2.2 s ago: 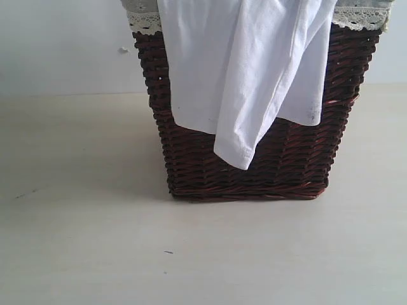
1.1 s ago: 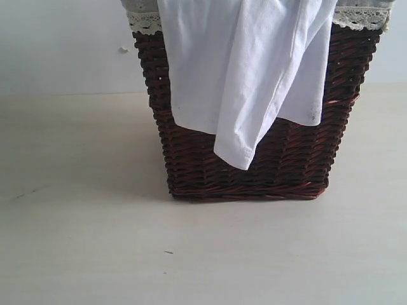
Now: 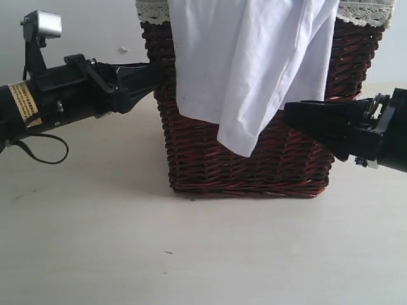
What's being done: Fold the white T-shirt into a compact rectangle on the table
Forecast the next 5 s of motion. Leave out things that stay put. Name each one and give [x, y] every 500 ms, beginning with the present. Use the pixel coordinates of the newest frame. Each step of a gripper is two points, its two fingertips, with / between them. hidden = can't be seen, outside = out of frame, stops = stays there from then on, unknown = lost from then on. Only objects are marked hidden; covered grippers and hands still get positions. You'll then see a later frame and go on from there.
white T-shirt with red lettering: [251, 57] [255, 55] [258, 53] [262, 51] [269, 53] [276, 56] [279, 57] [277, 57] [275, 57] [272, 57] [271, 57]
dark brown wicker basket: [258, 89] [258, 89] [258, 88] [258, 88] [265, 90] [272, 92] stops
robot's left gripper: [165, 73]/[185, 77] [167, 71]/[187, 76] [170, 78]/[189, 85] [176, 83]/[196, 91] [205, 97]/[226, 105] [230, 111]/[249, 123] [268, 131]/[287, 148] [276, 128]/[296, 148] [212, 99]/[227, 112] [219, 100]/[232, 118] [223, 103]/[235, 125]
robot's right gripper: [281, 110]/[297, 107] [241, 98]/[264, 94] [246, 100]/[247, 99] outside outside outside outside outside outside outside [331, 4]/[332, 4]

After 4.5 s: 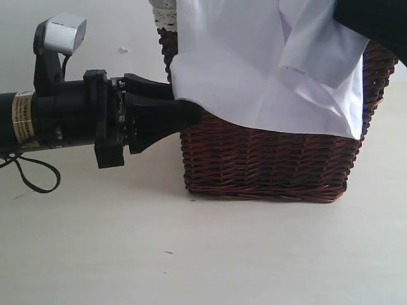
white T-shirt with red lettering: [272, 57] [271, 57] [269, 57] [270, 56] [272, 54] hidden hidden hidden [209, 135] [225, 126] [245, 168]
dark brown wicker basket: [275, 93] [275, 93] [275, 93] [275, 93] [274, 93] [272, 96] [266, 100] hidden hidden hidden [269, 98]
robot's left gripper: [219, 100]/[232, 118] [223, 103]/[235, 125] [220, 120]/[235, 161] [220, 71]/[246, 81] [234, 18]/[235, 18] outside outside outside outside outside [110, 21]/[111, 21]
robot's right gripper: outside [331, 4]/[332, 4] [331, 5]/[332, 4] [328, 14]/[329, 13] outside outside outside outside outside outside [372, 58]/[373, 58]

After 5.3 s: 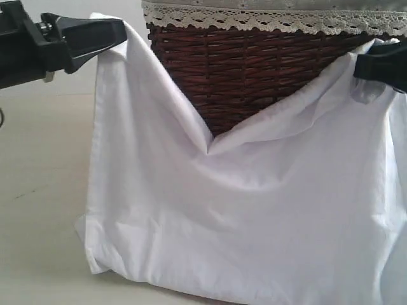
white T-shirt with red lettering: [254, 191] [273, 165] [273, 162] [280, 146] [296, 95] [329, 134] [342, 171] [271, 201] [223, 224] [226, 226] [225, 226]
dark brown wicker basket: [277, 93] [293, 80] [298, 74] [298, 74] hidden hidden [298, 74] stops
robot's left gripper: [150, 30]/[151, 30] [204, 10]/[205, 11] [199, 29]/[200, 29] [196, 26]/[197, 27] outside outside [289, 278]/[291, 279] [118, 263]/[119, 264] [33, 261]/[67, 276] [67, 208]/[79, 211] [148, 240]/[148, 240]
robot's right gripper: [367, 53]/[368, 53] outside [365, 30]/[367, 30] outside outside outside outside [144, 36]/[145, 35] [71, 97]/[104, 83] [196, 84]/[209, 75] [210, 76]/[214, 73]

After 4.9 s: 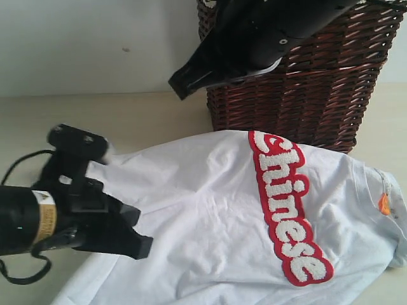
white T-shirt with red lettering: [226, 226] [220, 226] [216, 226] [216, 226] [213, 226] [209, 226] [201, 227] [190, 228] [179, 229] [165, 229] [159, 229]
robot's left gripper: [141, 223]/[142, 223] [53, 248]/[53, 248] [91, 213]/[91, 214] [76, 222]/[76, 222] [79, 204]/[80, 204] [89, 236]/[89, 236] [34, 237]/[34, 237] outside outside [1, 231]/[1, 231] outside
robot's right gripper: [203, 80]/[208, 77] [226, 77]/[230, 73] [224, 75]/[229, 72] [224, 75]/[229, 71] [224, 75]/[229, 71] [224, 75]/[229, 71] [224, 75]/[229, 71] [225, 77]/[230, 73] [224, 83]/[229, 80] [223, 93]/[227, 89] [281, 97]/[286, 94]

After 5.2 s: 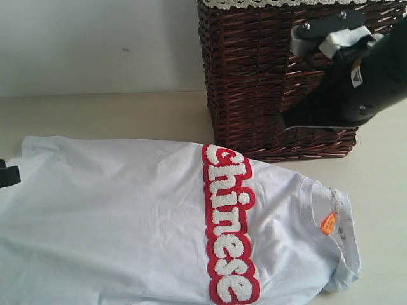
white T-shirt with red lettering: [159, 229] [159, 229] [158, 229] [154, 232] [148, 236] [142, 241] stops
dark brown wicker basket: [298, 74] [298, 74] [298, 74] [298, 74] [298, 74] [298, 74] [298, 74] [298, 73] [299, 67] [304, 65] [303, 65]
robot's left gripper: [0, 168]/[1, 168] [18, 167]/[19, 167] [19, 167]/[19, 167] [19, 166]/[20, 166] [20, 165]/[20, 165] [20, 165]/[20, 165] [20, 163]/[21, 163] [20, 163]/[21, 163] [21, 165]/[21, 165] [21, 164]/[22, 164] [23, 160]/[24, 160]
robot's right gripper: [307, 124]/[318, 120] [305, 194]/[337, 188] [300, 200]/[305, 199] [254, 237]/[256, 235] outside outside/[255, 275] [259, 162]/[273, 152] [250, 104]/[250, 104] [266, 100]/[266, 100] [264, 98]/[264, 98] [255, 164]/[271, 160]

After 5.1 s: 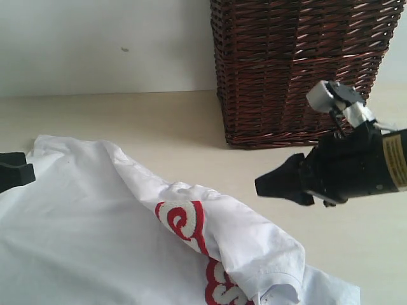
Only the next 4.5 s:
white T-shirt with red lettering: [140, 243] [140, 243] [147, 237] [175, 219] [169, 229] stops
robot's left gripper: [24, 160]/[24, 160] [26, 161]/[26, 161] [26, 161]/[26, 161] [26, 161]/[26, 161] [27, 162]/[27, 162] [44, 167]/[45, 167] [143, 242]/[143, 242] [162, 282]/[162, 283] [153, 257]/[153, 258] [155, 258]/[155, 258]
robot's right gripper: [253, 188]/[271, 184] [250, 228]/[276, 221] [253, 202]/[254, 201] [285, 106]/[287, 104] [300, 136]/[322, 121] [226, 197]/[230, 194] [273, 194]/[288, 190] [285, 197]/[301, 194] [301, 101]/[325, 99] [351, 226]/[380, 223]

